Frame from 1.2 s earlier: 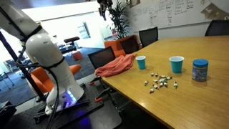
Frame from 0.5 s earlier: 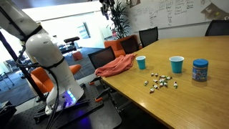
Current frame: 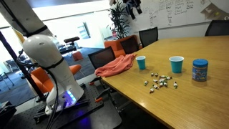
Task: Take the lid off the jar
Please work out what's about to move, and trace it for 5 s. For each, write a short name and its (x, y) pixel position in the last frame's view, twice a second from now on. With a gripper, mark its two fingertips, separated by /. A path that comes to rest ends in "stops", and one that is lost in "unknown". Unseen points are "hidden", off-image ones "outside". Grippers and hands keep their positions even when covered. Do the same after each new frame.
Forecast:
gripper: (141, 14)/(135, 19) (162, 22)/(155, 25) (163, 23)/(156, 26) (173, 41)/(168, 38) (185, 52)/(182, 46) (193, 56)/(189, 49) (195, 57)/(190, 51) (198, 65)/(194, 58) (199, 66)/(195, 59) (200, 66)/(196, 59) (201, 67)/(197, 61)

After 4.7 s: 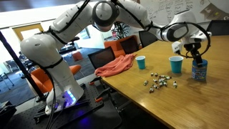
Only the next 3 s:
blue jar lid: (200, 63) (201, 62) (206, 53) (210, 56) (203, 79) (192, 94) (189, 97)
gripper: (200, 67)/(196, 61) (202, 66)/(198, 61) (206, 58)/(202, 53) (214, 57)/(209, 52) (202, 84)/(200, 77) (189, 102)/(188, 94) (196, 90)/(193, 79)

